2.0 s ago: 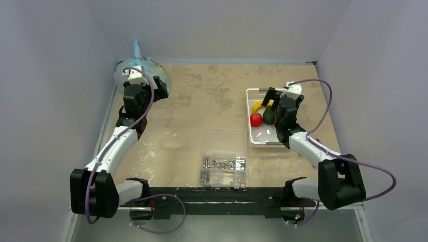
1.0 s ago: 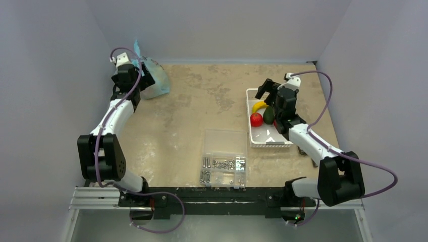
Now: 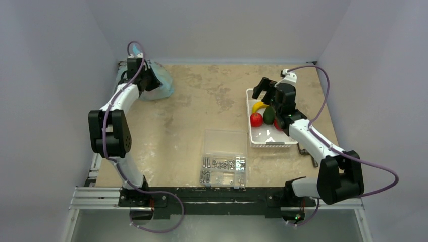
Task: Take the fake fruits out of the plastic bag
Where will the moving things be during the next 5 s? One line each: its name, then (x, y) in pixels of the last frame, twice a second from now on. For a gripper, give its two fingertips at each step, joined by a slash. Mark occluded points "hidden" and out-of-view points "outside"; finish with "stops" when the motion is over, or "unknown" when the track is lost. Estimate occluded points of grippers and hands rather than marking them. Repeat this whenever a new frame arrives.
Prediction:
light blue plastic bag of fake fruits: (148, 80) (187, 100) (198, 105) (199, 104) (199, 104) (205, 103) (215, 108) stops
robot's left gripper: (162, 84)/(162, 84) (215, 94)/(215, 94) (220, 106)/(227, 108) (182, 86)/(196, 86) (189, 98)/(198, 97) (207, 94)/(207, 94) (215, 98)/(215, 98) (215, 98)/(215, 98) (213, 98)/(213, 98) (206, 96)/(206, 96) (195, 90)/(208, 92)
robot's right gripper: (255, 88)/(272, 93) (255, 88)/(272, 93) (253, 90)/(271, 94) (232, 94)/(248, 93) (211, 92)/(226, 89) (216, 92)/(232, 91) (220, 86)/(235, 86) (214, 86)/(223, 87) (221, 88)/(221, 88) (234, 87)/(234, 87) (233, 87)/(233, 87)

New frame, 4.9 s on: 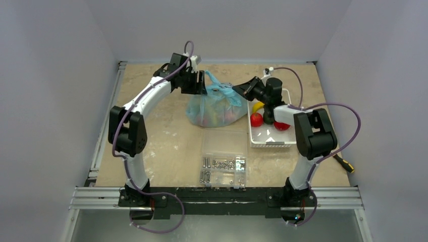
robot's left gripper: (197, 93)/(207, 94) (199, 90)/(213, 95) (211, 97)/(211, 97) (212, 97)/(212, 97) (211, 98)/(211, 98) (210, 97)/(210, 97) (207, 96)/(211, 97) (198, 90)/(214, 93) (210, 93)/(214, 94) (211, 96)/(211, 96) (212, 97)/(212, 97)
robot's right gripper: (233, 88)/(233, 88) (234, 90)/(234, 90) (232, 87)/(235, 88) (226, 93)/(235, 93) (223, 91)/(235, 92) (232, 95)/(232, 95) (237, 95)/(237, 95) (237, 95)/(237, 95) (236, 96)/(236, 96) (238, 103)/(238, 103) (243, 91)/(246, 92)

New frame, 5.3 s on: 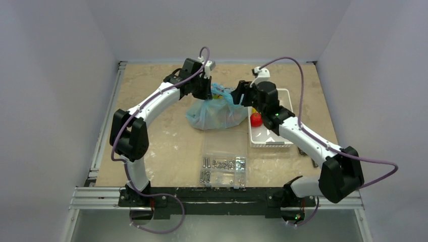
robot's left gripper: (212, 98)/(212, 98) (213, 98)/(213, 98) (213, 99)/(213, 99) (205, 91)/(217, 95) (221, 82)/(228, 88) (226, 87)/(226, 87) (192, 92)/(192, 92) (200, 91)/(200, 91) (200, 86)/(200, 86) (201, 86)/(201, 86) (198, 84)/(213, 90)
robot's right gripper: (233, 92)/(243, 92) (226, 102)/(240, 98) (246, 96)/(247, 96) (242, 98)/(242, 98) (241, 99)/(241, 99) (241, 99)/(241, 99) (241, 104)/(241, 104) (243, 88)/(248, 90) (237, 103)/(240, 103) (227, 94)/(243, 92) (238, 87)/(252, 85)

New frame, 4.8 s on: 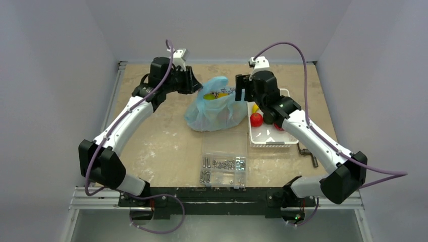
light blue plastic bag of fake fruits: (215, 108) (215, 107) (215, 104) (205, 76) (199, 84) (199, 89) (198, 91) (197, 93) (196, 95) stops
robot's left gripper: (198, 85)/(202, 86) (203, 78)/(222, 88) (217, 71)/(218, 72) (188, 41)/(188, 41) (180, 61)/(180, 61) (184, 71)/(184, 71) (186, 74)/(186, 74) (177, 78)/(183, 78) (153, 52)/(171, 52) (183, 85)/(199, 86) (166, 111)/(181, 112)
robot's right gripper: (236, 89)/(253, 87) (232, 87)/(246, 84) (236, 82)/(236, 82) (249, 25)/(249, 25) (233, 25)/(233, 25) (247, 43)/(265, 48) (204, 79)/(218, 84) (207, 91)/(208, 91) (209, 96)/(209, 96) (211, 91)/(211, 91) (216, 88)/(216, 88)

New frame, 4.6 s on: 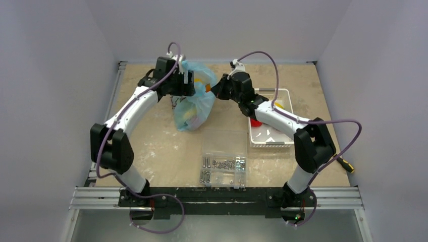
robot's left gripper: (179, 91)/(194, 92) (163, 105)/(178, 105) (163, 102)/(180, 100) (177, 113)/(189, 107) (183, 120)/(183, 120) (181, 121)/(185, 121) (162, 93)/(180, 92) (171, 83)/(188, 81) (179, 92)/(179, 92) (166, 94)/(166, 94) (161, 76)/(169, 75)
robot's right gripper: (212, 89)/(212, 89) (218, 90)/(218, 90) (213, 96)/(223, 95) (203, 81)/(218, 68) (196, 64)/(196, 64) (210, 65)/(213, 67) (215, 62)/(231, 64) (204, 88)/(220, 92) (218, 110)/(218, 110) (229, 107)/(229, 107) (237, 105)/(237, 105)

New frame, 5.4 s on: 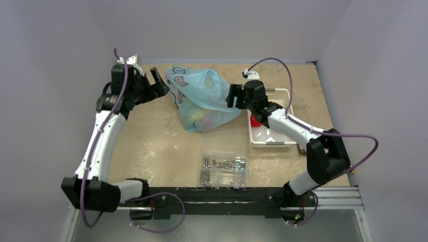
robot's left gripper: (152, 96)/(169, 89) (185, 98)/(193, 91) (195, 99)/(199, 95) (194, 101)/(202, 94) (194, 102)/(201, 96) (201, 98)/(201, 98) (194, 109)/(194, 109) (184, 129)/(184, 129) (192, 124)/(192, 124) (192, 131)/(194, 130) (183, 108)/(198, 103)
robot's right gripper: (227, 99)/(241, 99) (225, 78)/(239, 73) (220, 83)/(229, 78) (226, 82)/(234, 79) (226, 83)/(233, 81) (220, 90)/(227, 87) (225, 76)/(225, 76) (233, 67)/(235, 67) (217, 76)/(228, 72) (206, 109)/(213, 106) (203, 106)/(214, 103)

